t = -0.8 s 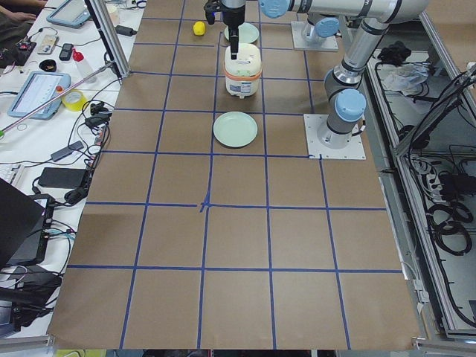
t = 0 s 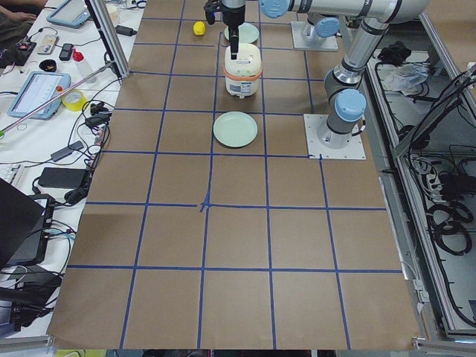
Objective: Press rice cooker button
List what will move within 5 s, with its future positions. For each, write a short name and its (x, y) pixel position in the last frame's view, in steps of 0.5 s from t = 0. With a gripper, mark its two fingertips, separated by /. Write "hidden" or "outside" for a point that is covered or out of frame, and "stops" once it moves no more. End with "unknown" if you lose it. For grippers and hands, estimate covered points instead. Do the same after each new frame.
right black gripper: (234, 32)/(234, 30) (235, 33)/(235, 32) (237, 35)/(236, 34) (239, 38)/(239, 36) (241, 40)/(241, 39) (242, 42)/(242, 41) (243, 44)/(243, 42) stops

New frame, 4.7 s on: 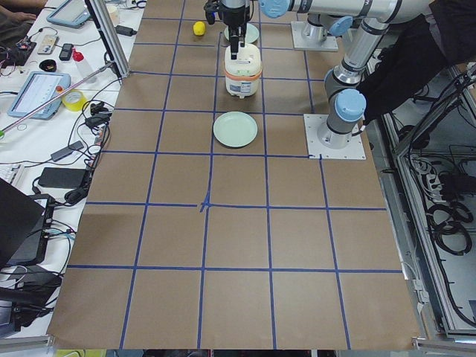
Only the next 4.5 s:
white rice cooker lid: (243, 57) (243, 57) (243, 57) (243, 56) (243, 55) (243, 51) (244, 48) stops
right black gripper: (242, 47)/(242, 45) (242, 47)/(242, 45) (242, 47)/(242, 45) (241, 45)/(241, 44) (240, 43)/(239, 42) (238, 40)/(238, 39) (236, 37)/(236, 36) (235, 34)/(235, 33) stops

